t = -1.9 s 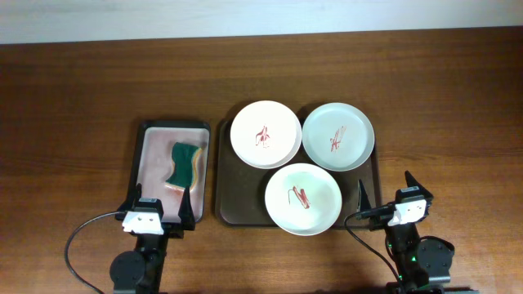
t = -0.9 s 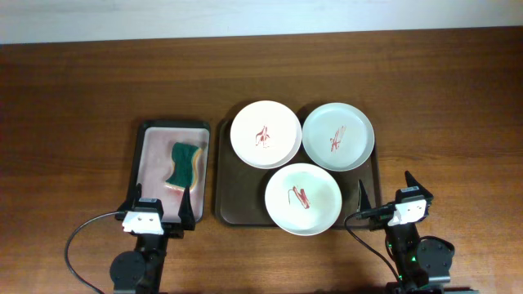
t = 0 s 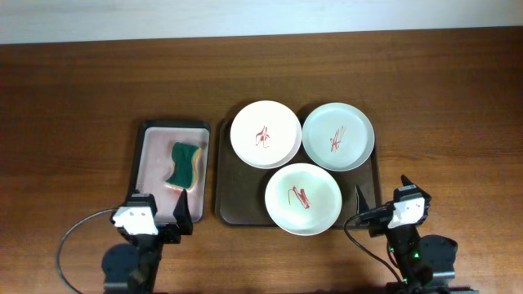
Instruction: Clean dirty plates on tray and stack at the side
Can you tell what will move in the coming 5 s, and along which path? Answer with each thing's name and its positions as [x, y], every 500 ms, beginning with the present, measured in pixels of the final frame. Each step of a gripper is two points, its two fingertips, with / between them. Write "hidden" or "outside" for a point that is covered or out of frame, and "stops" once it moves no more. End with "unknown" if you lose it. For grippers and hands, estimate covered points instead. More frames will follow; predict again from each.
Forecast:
green and yellow sponge: [184, 166] [184, 166] [184, 167] [185, 170] [185, 171] [185, 179] [186, 182] [190, 185] [196, 189] [199, 186] [249, 190]
robot's left gripper: [139, 192]/[183, 192] [139, 168]/[183, 164] [166, 155]/[200, 151] [181, 170]/[188, 169] [182, 171]/[182, 171] [183, 177]/[183, 177] [185, 183]/[185, 183] [186, 183]/[186, 183] [190, 184]/[190, 184] [200, 187]/[200, 187] [226, 170]/[226, 170]
robot's right gripper: [358, 188]/[400, 178] [355, 186]/[394, 184] [344, 181]/[380, 180] [344, 181]/[380, 180] [345, 186]/[379, 186] [339, 199]/[352, 201] [333, 203]/[335, 203] stops

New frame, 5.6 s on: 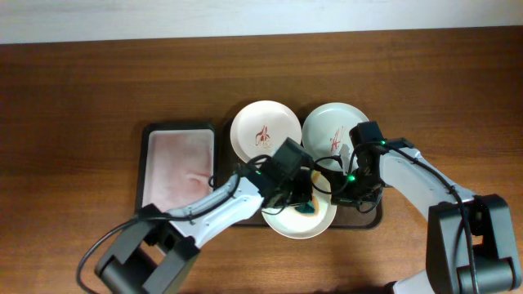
green and yellow sponge: [308, 194] [282, 192] [242, 183] [197, 172] [181, 172] [183, 174] [183, 174] [184, 175] [185, 177] stops
white plate: [298, 203] [296, 201] [302, 193] [312, 182] [327, 171] [309, 155] [316, 143] [353, 147] [395, 155] [417, 159] [417, 159]
robot's left gripper: [305, 195]/[305, 195] [277, 196]/[277, 196] [232, 175]/[232, 175] [178, 173]/[178, 173] [177, 172]/[177, 172] [180, 174]/[180, 174] [180, 174]/[180, 174] [180, 174]/[180, 174] [179, 174]/[181, 173] [173, 183]/[193, 180] [172, 182]/[196, 178]
robot's right gripper: [333, 203]/[333, 203] [330, 204]/[331, 204] [330, 204]/[335, 204] [333, 202]/[333, 202] [365, 169]/[365, 169] [344, 154]/[345, 154] [344, 145]/[344, 145] [445, 169]/[445, 169] [424, 160]/[433, 169] [356, 163]/[368, 167] [350, 164]/[363, 167]

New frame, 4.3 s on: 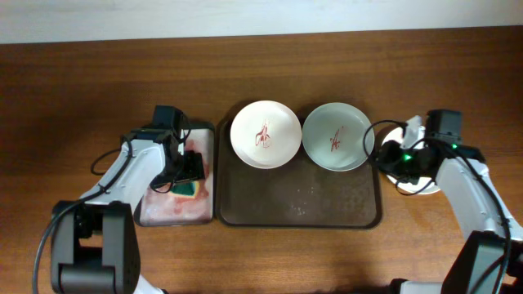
green and yellow sponge: [186, 177] [187, 178] [188, 178] [188, 180] [189, 181] [189, 181] [189, 181] [189, 182] [188, 172] [188, 164] hidden
pale pink plate: [266, 135] [266, 135] [266, 135] [266, 135] [266, 138] [272, 158] [275, 170] [268, 176] stops
robot's left gripper: [166, 178]/[196, 173] [185, 186]/[185, 186] [170, 173]/[200, 167] [186, 166]/[186, 166] [177, 179]/[196, 176] [176, 179]/[197, 175] [176, 179]/[198, 174] [177, 181]/[196, 177] [187, 183]/[187, 183] [172, 151]/[172, 151] [165, 144]/[165, 144]
robot's right gripper: [371, 159]/[381, 165] [356, 163]/[368, 167] [304, 156]/[320, 155] [288, 159]/[304, 157] [287, 156]/[300, 158] [291, 182]/[297, 184] [306, 170]/[313, 169] [301, 177]/[302, 177] stops

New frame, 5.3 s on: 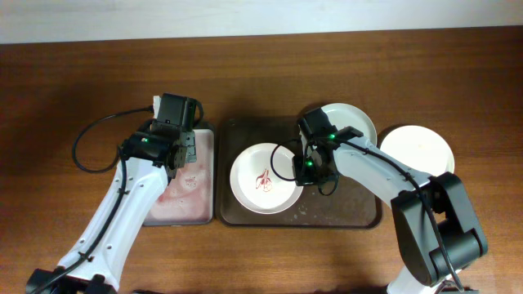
green and yellow sponge: hidden hidden hidden hidden [247, 176] [213, 161] [201, 173] [199, 167] stops
pale pink plate: [266, 178] [266, 178] [266, 178] [266, 179] [266, 179] [266, 181] [276, 190] [301, 167] [285, 153] [299, 141] [376, 136]
robot's left gripper: [168, 143]/[168, 143] [171, 144]/[171, 144] [193, 168]/[193, 168] [265, 172]/[265, 172] [246, 176]/[246, 176] [202, 158]/[202, 158] [198, 170]/[198, 170] [194, 167]/[194, 167] stops
robot's right gripper: [301, 179]/[303, 179] [301, 179]/[303, 179] [301, 179]/[303, 179] [301, 179]/[303, 179] [301, 180]/[302, 180] [298, 181]/[303, 181] [312, 179]/[312, 179] [343, 161]/[344, 161] [318, 145]/[318, 145] [327, 141]/[328, 141] [413, 153]/[413, 153]

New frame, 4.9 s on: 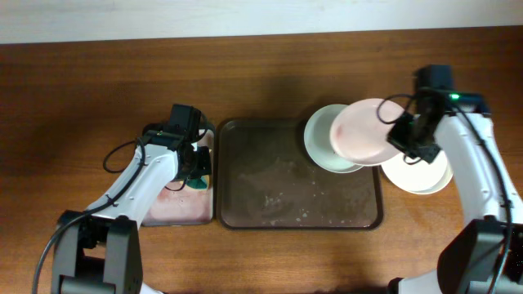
green and yellow sponge: [199, 169] [199, 169] [199, 169] [199, 170] [199, 170] [199, 170] [199, 170] [199, 165] [268, 157] [281, 172] [277, 166]
pale pink plate: [369, 132] [415, 159] stops
pale blue plate: [341, 138] [341, 138] [337, 142] [334, 145] [303, 157] [304, 157] [283, 171] [278, 174] [278, 174] [278, 176] [275, 178]
robot's left gripper: [194, 169]/[194, 169] [194, 169]/[194, 169] [194, 169]/[194, 169] [194, 170]/[194, 170] [194, 170]/[194, 170] [194, 170]/[194, 170] [194, 170]/[194, 170] [194, 166]/[194, 166] [264, 157]/[264, 157] [279, 172]/[279, 172] [277, 167]/[277, 167]
robot's right gripper: [400, 149]/[400, 149] [440, 173]/[447, 181] [368, 158]/[385, 166] [346, 175]/[355, 179] [304, 191]/[316, 194] [330, 147]/[346, 148] [318, 171]/[319, 171] [312, 176]/[313, 176] stops

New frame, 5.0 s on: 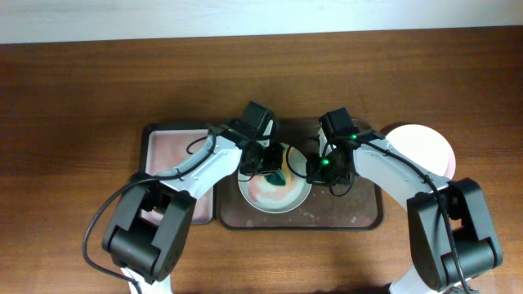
green and yellow sponge: [277, 166] [264, 170] [275, 183] [253, 159] [186, 148] [184, 158] [186, 165] stops
pale blue plate: [275, 178] [274, 180] [275, 180] [274, 176] [276, 176] [280, 159] [284, 140] [287, 137] [416, 133] [418, 158] [418, 158]
robot's left gripper: [277, 167]/[277, 167] [258, 172]/[258, 172] [274, 182]/[274, 182] [250, 158]/[250, 158] [184, 146]/[184, 146] [169, 165]/[195, 162] [155, 155]/[195, 150] [155, 156]/[195, 151] [156, 156]/[195, 151] [156, 155]/[195, 150] [158, 207]/[198, 198]
robot's right gripper: [310, 180]/[310, 180] [310, 181]/[311, 181] [311, 182]/[311, 182] [308, 183]/[317, 184] [309, 178]/[310, 178] [347, 140]/[347, 140] [316, 136]/[316, 136] [320, 134]/[320, 134] [445, 159]/[445, 160] [411, 150]/[428, 167] [334, 188]/[371, 187]

